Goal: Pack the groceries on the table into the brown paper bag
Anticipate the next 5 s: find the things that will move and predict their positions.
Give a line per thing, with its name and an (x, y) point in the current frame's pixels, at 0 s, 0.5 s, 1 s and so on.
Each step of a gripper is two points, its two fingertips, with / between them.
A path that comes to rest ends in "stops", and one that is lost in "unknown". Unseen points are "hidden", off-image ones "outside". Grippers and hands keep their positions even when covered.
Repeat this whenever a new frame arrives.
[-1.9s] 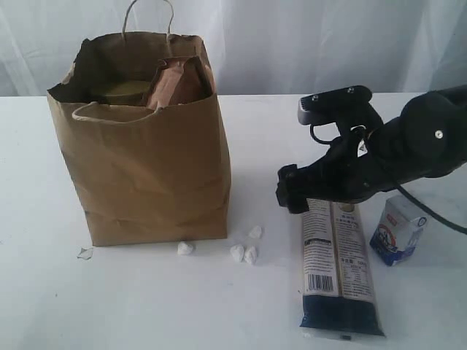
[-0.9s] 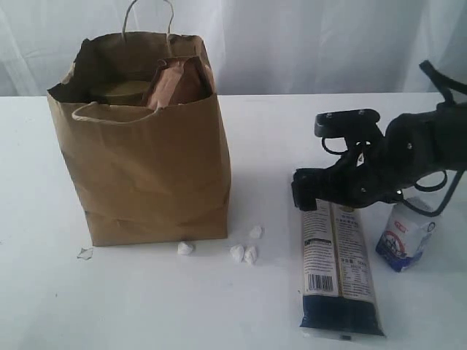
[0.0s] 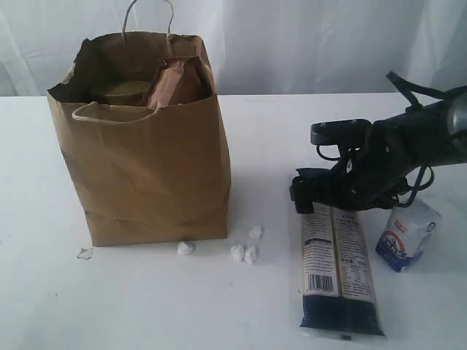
long blue spaghetti packet: (336, 249) (336, 249) (345, 254) (354, 258) (355, 252) (352, 243) (350, 211) (364, 125) (358, 4) (182, 9) (144, 15)
robot's right gripper: (299, 207)/(359, 204) (302, 212)/(351, 210) (312, 212)/(340, 211) (318, 215)/(341, 212) (321, 203)/(343, 199) (314, 198)/(334, 196) (334, 169)/(350, 170) (362, 92)/(377, 93) outside outside outside

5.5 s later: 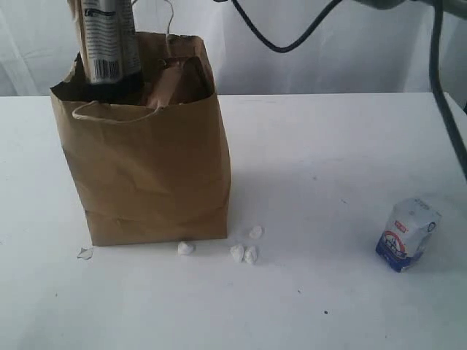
long blue spaghetti packet: (106, 22) (94, 24) (82, 28) (88, 31) (86, 34) (89, 40) (102, 74) (115, 107) (125, 116) (128, 111) (128, 109)
robot's right gripper: outside outside outside outside outside outside (82, 1)/outside (109, 86)/(123, 75) (117, 88)/(149, 61) (107, 36)/(146, 8) (277, 12)/outside

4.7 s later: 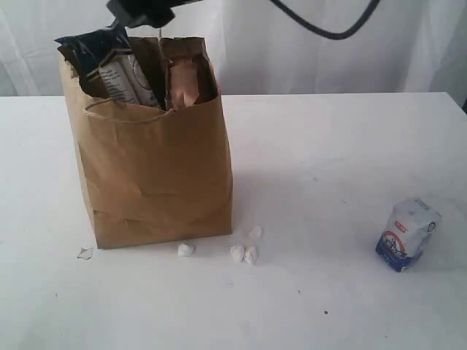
small blue and white carton: (407, 234) (407, 234) (407, 234) (407, 234) (407, 234) (407, 237) (378, 171) (331, 58) (257, 9) (164, 2) (153, 68)
robot's right gripper: (132, 18)/outside outside outside (421, 183)/(437, 177) (382, 210)/(421, 200) (388, 222)/(415, 216) (395, 202)/(423, 197) (325, 20)/(349, 37) outside outside (139, 57)/(166, 53)

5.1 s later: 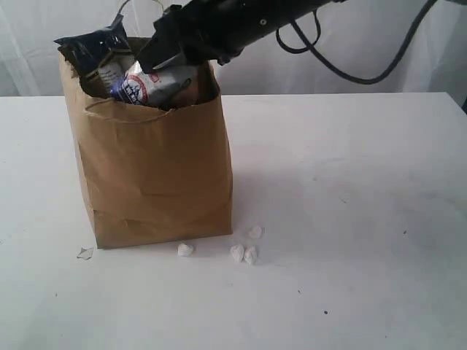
small blue and white carton: (153, 84) (148, 93) hidden hidden hidden hidden hidden hidden hidden hidden hidden
robot's right gripper: (140, 65)/(166, 60) (121, 77)/(153, 71) (127, 67)/(160, 58) (282, 2)/outside (390, 14)/(393, 13) (338, 144)/(340, 143) (311, 196)/(320, 187) (264, 188)/(295, 165) (243, 237)/(271, 216) (256, 236)/(286, 224) (252, 234)/(280, 221)

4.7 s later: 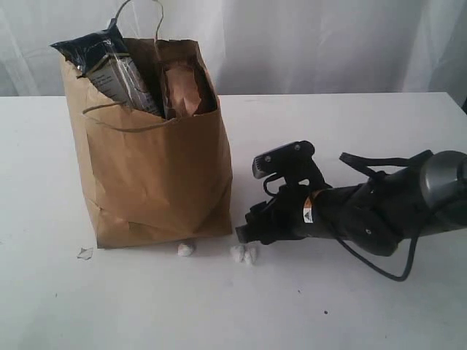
small white garlic-like lump: hidden hidden hidden hidden hidden (250, 185) (202, 107) (158, 80) hidden hidden hidden
small white garlic-like lump: (251, 254) (251, 254) hidden hidden hidden (228, 171) hidden (159, 63) hidden hidden hidden
robot's right gripper: (248, 221)/(278, 209) (241, 240)/(266, 224) (253, 239)/(256, 237) (299, 220)/(302, 218) (282, 223)/(284, 222) (230, 171)/(233, 171) (140, 56)/(143, 57) (155, 48)/(170, 47) (159, 45)/(181, 44) (254, 35)/(254, 35) (391, 159)/(391, 159)

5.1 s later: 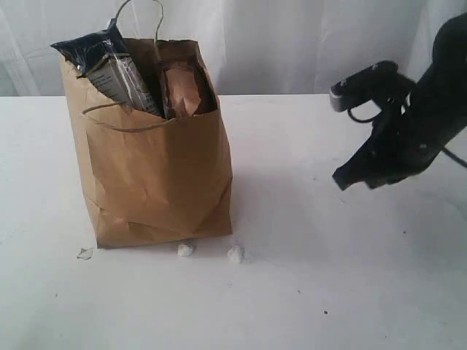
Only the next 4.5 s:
robot's right gripper: (368, 182)/(368, 182) (269, 242)/(288, 220) (227, 259)/(243, 232) (232, 256)/(243, 236) (227, 235)/(232, 229) (219, 177)/(224, 170) (211, 38)/(217, 33) (165, 64)/(173, 57) (155, 73)/(180, 49) (245, 24)/(245, 24)

